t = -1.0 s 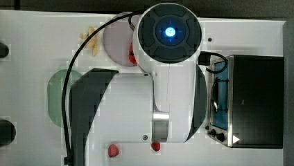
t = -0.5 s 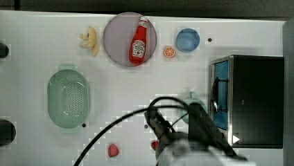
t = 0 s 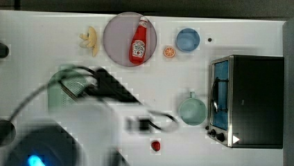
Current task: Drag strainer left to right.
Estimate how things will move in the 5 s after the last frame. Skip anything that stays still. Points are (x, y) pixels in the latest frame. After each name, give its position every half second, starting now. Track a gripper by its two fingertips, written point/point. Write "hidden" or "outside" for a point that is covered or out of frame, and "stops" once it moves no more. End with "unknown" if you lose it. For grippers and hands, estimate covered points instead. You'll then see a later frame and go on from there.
green oval strainer: (69, 99) (69, 99) (69, 99) (69, 99) (70, 98) (74, 97) (82, 95) (93, 96) (104, 98) (125, 99) (145, 99)
gripper: (125, 119)/(100, 94) (67, 114)/(51, 95) (57, 116)/(50, 95) (67, 111)/(65, 91) (83, 112)/(82, 94) (90, 109)/(90, 91) (98, 104)/(99, 85) (108, 104)/(110, 86) (118, 108)/(119, 89) (136, 106)/(138, 87) (157, 107)/(159, 89)

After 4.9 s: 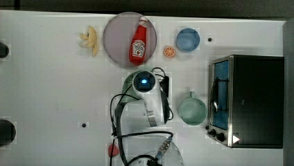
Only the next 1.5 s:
green oval strainer: (142, 99) (154, 99) (157, 99) (160, 99)
gripper: (153, 107)/(154, 89) (165, 106)/(166, 89) (169, 112)/(168, 94) (163, 111)/(157, 91)

